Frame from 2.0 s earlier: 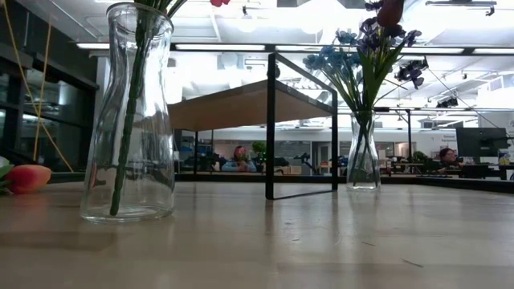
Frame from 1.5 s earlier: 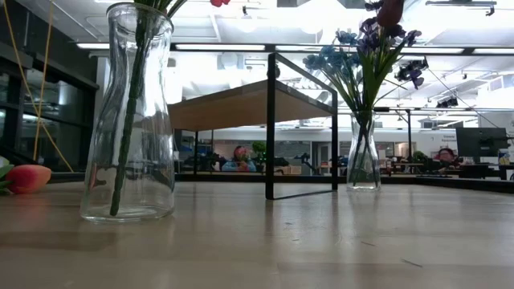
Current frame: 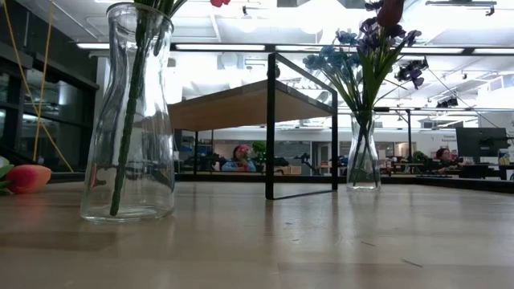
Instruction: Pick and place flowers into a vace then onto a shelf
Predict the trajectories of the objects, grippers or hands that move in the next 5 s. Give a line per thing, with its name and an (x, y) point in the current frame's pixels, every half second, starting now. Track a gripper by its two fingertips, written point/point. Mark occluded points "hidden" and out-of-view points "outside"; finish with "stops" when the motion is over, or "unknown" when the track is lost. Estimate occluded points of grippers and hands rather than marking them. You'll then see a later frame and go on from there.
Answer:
large clear glass vase: (131, 114) (131, 114) (132, 114) (134, 115) (136, 115) (135, 114) (137, 114) (137, 114) (137, 114) (137, 114) (144, 114)
pink flower bunch: (165, 12) (162, 14) (161, 20) (159, 25) (158, 30) (156, 32) (154, 39) (153, 42) (153, 42) (152, 44) (154, 46)
robot's left gripper: outside outside outside outside outside outside (163, 1)/outside (159, 5)/outside (158, 5)/outside (155, 8)/outside (149, 14)/outside

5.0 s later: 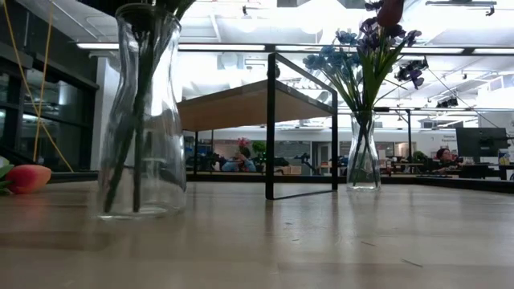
large clear glass vase: (145, 114) (147, 114) (155, 115) stops
pink flower bunch: (154, 47) (153, 50) (165, 52) stops
red flower bunch: (145, 51) (145, 51) (159, 53) stops
robot's left gripper: (148, 14)/outside (138, 8)/outside outside outside outside outside outside outside outside outside (69, 4)/outside

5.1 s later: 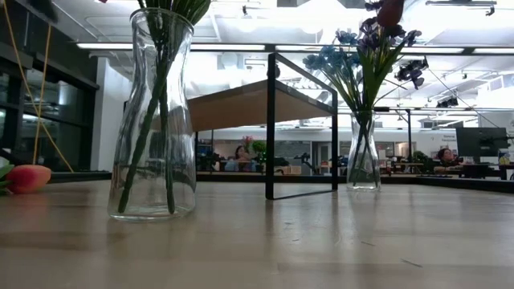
robot's left gripper: (57, 12)/outside (3, 54)/(50, 40) outside/(39, 65) outside/(18, 93) outside/(13, 143) outside outside/(29, 168) outside/(35, 165) outside/(31, 167) outside outside

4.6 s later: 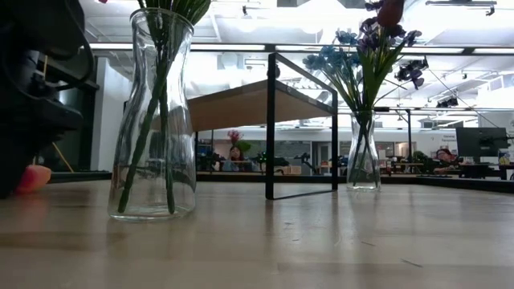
orange-red tulip: (19, 179) (19, 179) (24, 172) (30, 164) (31, 113) (43, 93) (73, 73) (109, 48) (122, 16) hidden hidden
robot's left gripper: outside outside outside outside (12, 101)/(18, 102) (60, 72)/(65, 72) (88, 57)/(92, 56) (117, 28)/(120, 27) (122, 5)/(124, 2) outside outside

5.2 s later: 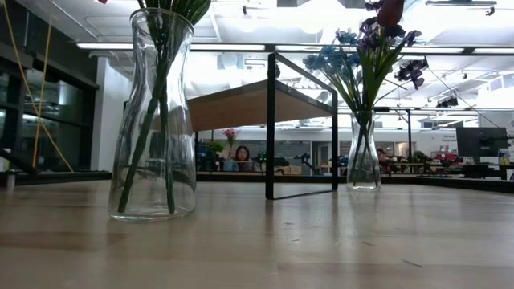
orange-red tulip: hidden hidden hidden hidden hidden hidden hidden (156, 20) (159, 30) (155, 39) (154, 43)

